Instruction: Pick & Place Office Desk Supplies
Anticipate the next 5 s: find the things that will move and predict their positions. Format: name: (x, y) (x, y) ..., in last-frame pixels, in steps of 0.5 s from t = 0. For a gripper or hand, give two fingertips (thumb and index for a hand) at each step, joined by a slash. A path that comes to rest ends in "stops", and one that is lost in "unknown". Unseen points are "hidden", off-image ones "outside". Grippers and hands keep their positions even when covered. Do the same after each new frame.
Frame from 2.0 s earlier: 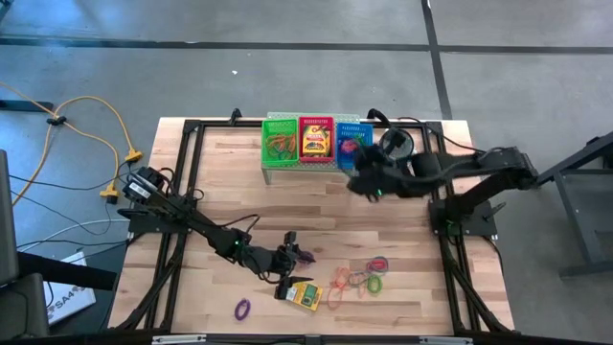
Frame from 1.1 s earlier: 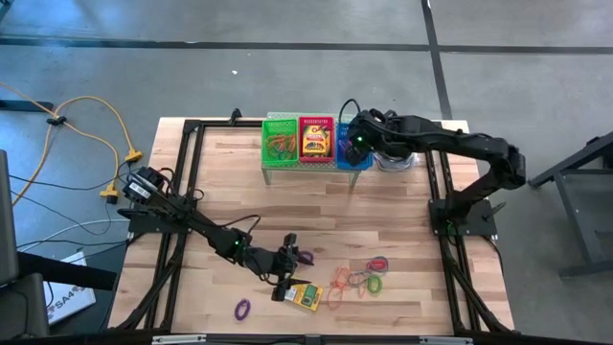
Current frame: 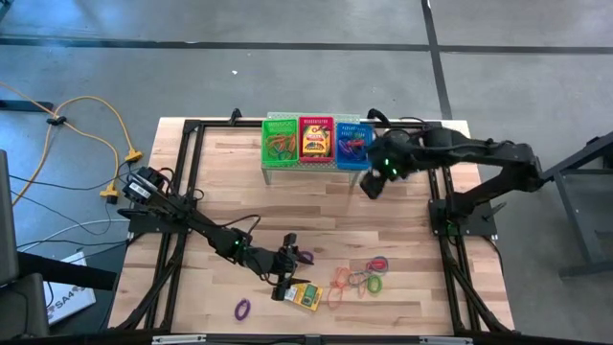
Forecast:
robot's left gripper: (313, 266)/(310, 283) (298, 252)/(294, 268) (288, 249)/(284, 264) (290, 250)/(287, 264) (288, 248)/(284, 262) (287, 247)/(283, 262) (287, 247)/(283, 262) (285, 247)/(281, 261) (285, 239)/(285, 254) (288, 241)/(293, 253) (291, 238)/(296, 250)
robot's right gripper: (359, 181)/(370, 169) (379, 205)/(391, 191) (365, 229)/(376, 213) (359, 225)/(372, 210) stops

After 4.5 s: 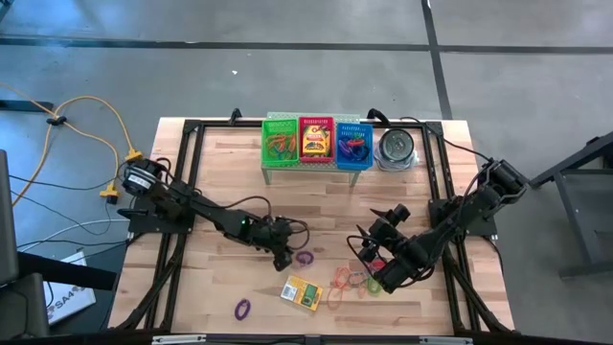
hand on the left: outside outside outside outside outside outside outside (540, 29)/(544, 37) (606, 114)/(611, 123) outside outside
robot's left gripper: (288, 241)/(293, 253) (291, 238)/(296, 250) (294, 241)/(298, 254) (291, 242)/(295, 255) (290, 243)/(293, 252) (289, 248)/(289, 248) (290, 245)/(290, 245) (300, 246)/(300, 246) (309, 244)/(309, 244) stops
robot's right gripper: (358, 224)/(370, 210) (357, 224)/(369, 209) (357, 224)/(369, 210) (357, 224)/(369, 210) (357, 224)/(369, 210) (357, 224)/(369, 210) (357, 224)/(369, 210) (356, 225)/(368, 210) (356, 225)/(367, 211) (353, 227)/(365, 212) (340, 249)/(347, 231)

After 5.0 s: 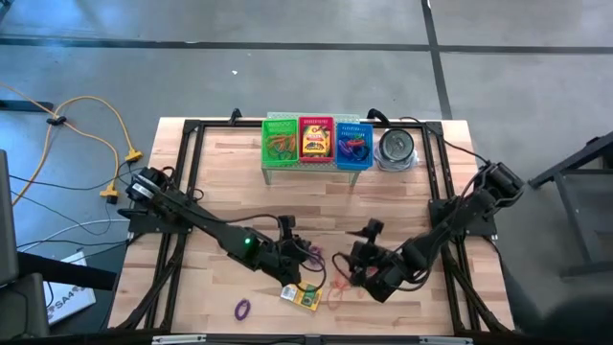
robot's left gripper: (310, 242)/(310, 242) (313, 248)/(313, 248) (309, 216)/(309, 216) (285, 161)/(285, 161) (268, 125)/(268, 125) (273, 128)/(273, 128) (274, 126)/(275, 127) (271, 123)/(279, 131) (274, 140)/(280, 151) (272, 223)/(272, 236) (273, 271)/(269, 284)
robot's right gripper: (340, 249)/(347, 231) (330, 263)/(333, 244) stops

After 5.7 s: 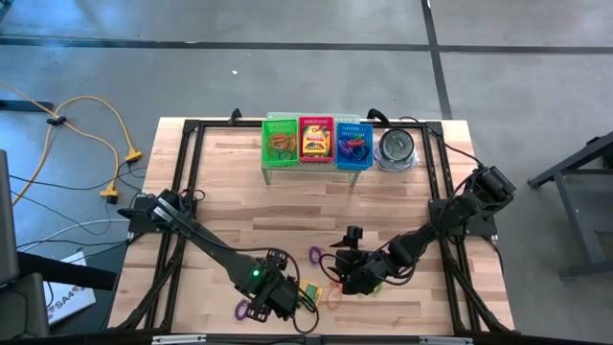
robot's left gripper: (279, 271)/(269, 297) (283, 265)/(276, 293) (291, 295)/(277, 321) (293, 292)/(280, 317) (289, 281)/(276, 307) (297, 281)/(284, 308) (301, 274)/(293, 303) (299, 282)/(288, 311) (306, 280)/(295, 309) (311, 275)/(300, 305) (312, 277)/(301, 308)
robot's right gripper: (328, 266)/(330, 247) (333, 278)/(335, 259) (342, 304)/(344, 284) (353, 323)/(354, 302) (350, 329)/(351, 308) stops

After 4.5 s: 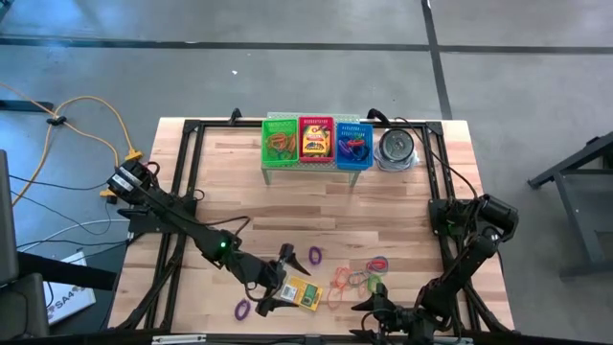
robot's left gripper: (311, 275)/(300, 305) (312, 277)/(301, 308) (305, 283)/(295, 315) (302, 288)/(292, 319) (309, 277)/(301, 308) (310, 282)/(303, 312) (302, 282)/(293, 310) (292, 275)/(283, 301) (295, 278)/(286, 303) (297, 275)/(289, 300) (302, 265)/(296, 289)

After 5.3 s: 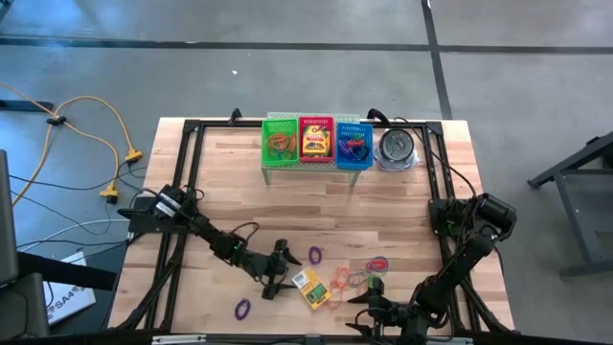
robot's left gripper: (301, 267)/(296, 288) (300, 270)/(297, 284) (299, 276)/(299, 277) (299, 277)/(298, 282) (300, 273)/(295, 292) (302, 273)/(296, 293) (308, 275)/(300, 297) (310, 267)/(304, 289) (319, 269)/(311, 291) stops

